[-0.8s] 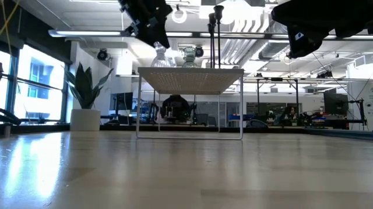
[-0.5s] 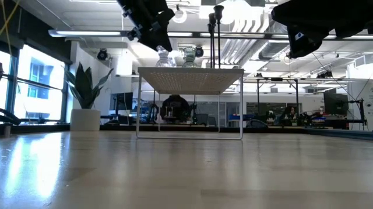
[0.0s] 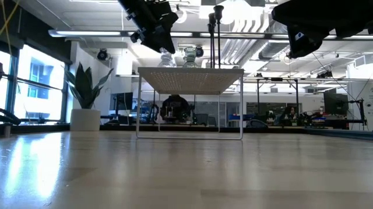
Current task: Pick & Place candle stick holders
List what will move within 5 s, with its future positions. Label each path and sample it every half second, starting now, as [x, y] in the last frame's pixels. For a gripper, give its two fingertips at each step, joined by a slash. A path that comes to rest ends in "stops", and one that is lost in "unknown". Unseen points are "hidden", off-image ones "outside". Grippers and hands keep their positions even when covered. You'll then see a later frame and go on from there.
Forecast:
robot's left gripper: [167, 55]/[174, 54] [166, 55]/[174, 54] [166, 50]/[175, 49] [158, 29]/[162, 28] [134, 37]/[134, 37] [111, 58]/[111, 58] [103, 61]/[103, 61] [104, 67]/[104, 67] stops
robot's right gripper: [275, 13]/[275, 13] [275, 13]/[275, 13] [275, 13]/[275, 13] [267, 24]/[267, 24] [266, 37]/[266, 37] [278, 68]/[278, 68] [279, 74]/[279, 74] [280, 79]/[280, 79] stops

